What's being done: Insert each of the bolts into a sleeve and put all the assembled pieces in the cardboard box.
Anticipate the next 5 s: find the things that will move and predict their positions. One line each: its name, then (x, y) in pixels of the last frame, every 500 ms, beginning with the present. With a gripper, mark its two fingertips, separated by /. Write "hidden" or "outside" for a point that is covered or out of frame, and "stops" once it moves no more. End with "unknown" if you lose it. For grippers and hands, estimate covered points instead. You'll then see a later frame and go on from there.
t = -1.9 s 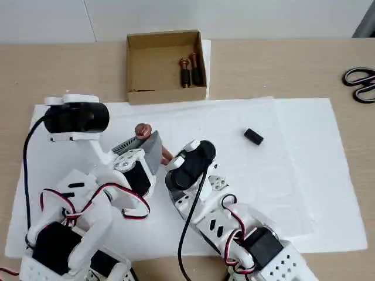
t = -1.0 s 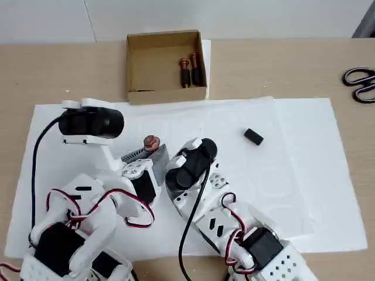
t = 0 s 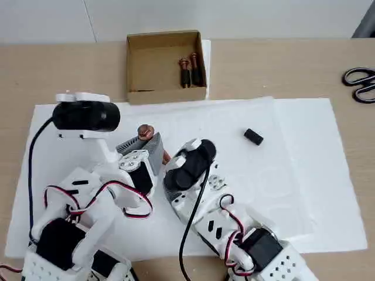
copper bolt: (155, 145) (156, 145) (162, 150) (162, 150) (169, 156) (173, 151) (176, 153) (176, 156) (177, 157) (173, 157) (165, 158)
left gripper: (147, 135)/(159, 133) (148, 136)/(160, 134) (156, 142)/(168, 140) (156, 142)/(168, 140) (165, 149)/(177, 148) (171, 150)/(181, 151) (174, 153)/(184, 155) (175, 156)/(185, 158) (176, 157)/(186, 160) (171, 158)/(181, 161) (163, 160)/(173, 162)
right gripper: (165, 176)/(175, 169) (166, 174)/(176, 167) (167, 174)/(176, 167) (168, 173)/(178, 166) (170, 172)/(179, 165) (168, 173)/(178, 166) (170, 173)/(179, 166) (171, 173)/(180, 165) (171, 172)/(180, 165) (177, 173)/(187, 166) (187, 173)/(198, 168)

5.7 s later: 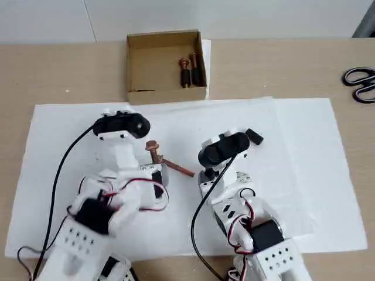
copper bolt: (155, 159) (145, 169) (142, 183) (131, 216) stops
left gripper: (151, 163)/(162, 163) (141, 170)/(151, 170) (137, 186)/(146, 186) (129, 190)/(137, 193) (129, 187)/(137, 190) (129, 184)/(138, 187) (123, 177)/(131, 181) (117, 167)/(125, 170) (117, 163)/(125, 166) stops
right gripper: (202, 173)/(213, 169) (211, 174)/(223, 172) (222, 170)/(234, 168) (224, 167)/(236, 165) (225, 167)/(236, 165) (225, 167)/(237, 166) (232, 165)/(244, 164) (241, 156)/(251, 155) (236, 151)/(247, 149) (236, 150)/(246, 148) (238, 148)/(249, 147)

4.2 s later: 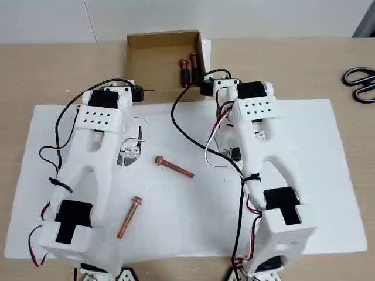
left gripper: (117, 163)/(125, 166) (117, 163)/(125, 166) (117, 163)/(125, 166) (117, 163)/(125, 166) (117, 163)/(125, 166) (117, 165)/(125, 168) (118, 177)/(126, 180) (118, 188)/(126, 192) (120, 196)/(127, 200) (121, 194)/(130, 199) (120, 183)/(133, 188)

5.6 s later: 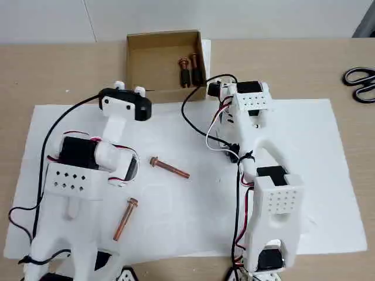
copper bolt: (125, 219) (125, 219) (125, 219) (125, 219) (125, 219) (125, 219) (125, 219) (125, 219) (125, 219) (125, 219) (123, 211)
left gripper: (115, 177)/(128, 180) (114, 180)/(127, 182) (112, 182)/(125, 185) (110, 185)/(124, 187) (104, 182)/(117, 185) (104, 186)/(119, 188) (110, 197)/(124, 204) (118, 198)/(131, 207) (120, 210)/(131, 218) (121, 211)/(131, 218) (121, 209)/(128, 215)

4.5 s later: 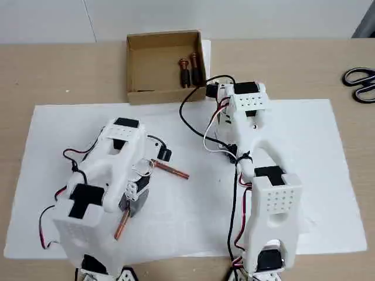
copper bolt: (125, 219) (123, 211) (125, 188) (125, 181) (125, 174) (125, 172) (125, 172) (125, 170) (119, 153) (112, 135) (110, 133)
left gripper: (121, 211)/(131, 218) (121, 209)/(128, 215) (123, 186)/(131, 191) (122, 176)/(131, 181) (121, 167)/(131, 171) (120, 164)/(131, 169) (122, 165)/(131, 169) (123, 164)/(131, 167) (116, 147)/(126, 148) (110, 129)/(121, 129) (105, 127)/(117, 124)
right gripper: (232, 149)/(244, 147) (232, 149)/(244, 147) (230, 148)/(242, 146) (230, 148)/(242, 146) (230, 148)/(242, 146) (230, 148)/(242, 146) (230, 148)/(242, 146) (231, 148)/(243, 146) (233, 150)/(245, 148) (235, 152)/(246, 150) (225, 160)/(236, 156)

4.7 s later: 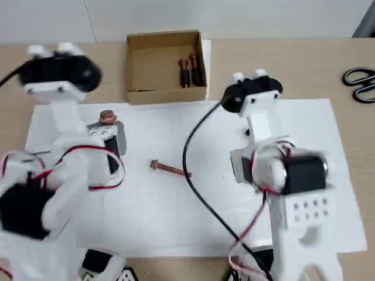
copper bolt: (109, 128) (111, 136) (118, 145) (147, 157) (158, 163) (161, 165) (162, 166) (168, 171) (174, 176) stops
left gripper: (107, 122)/(119, 122) (103, 130)/(115, 126) (107, 138)/(120, 132) (136, 146)/(149, 144) (148, 152)/(161, 150) (151, 154)/(164, 152) (154, 155)/(166, 153) (160, 161)/(172, 160) (167, 167)/(179, 167) (169, 165)/(181, 166) (169, 161)/(181, 163)
right gripper: (236, 153)/(247, 151) (218, 165)/(229, 160) (197, 176)/(206, 169) (177, 180)/(186, 173) (174, 181)/(183, 173) (171, 181)/(180, 174) stops

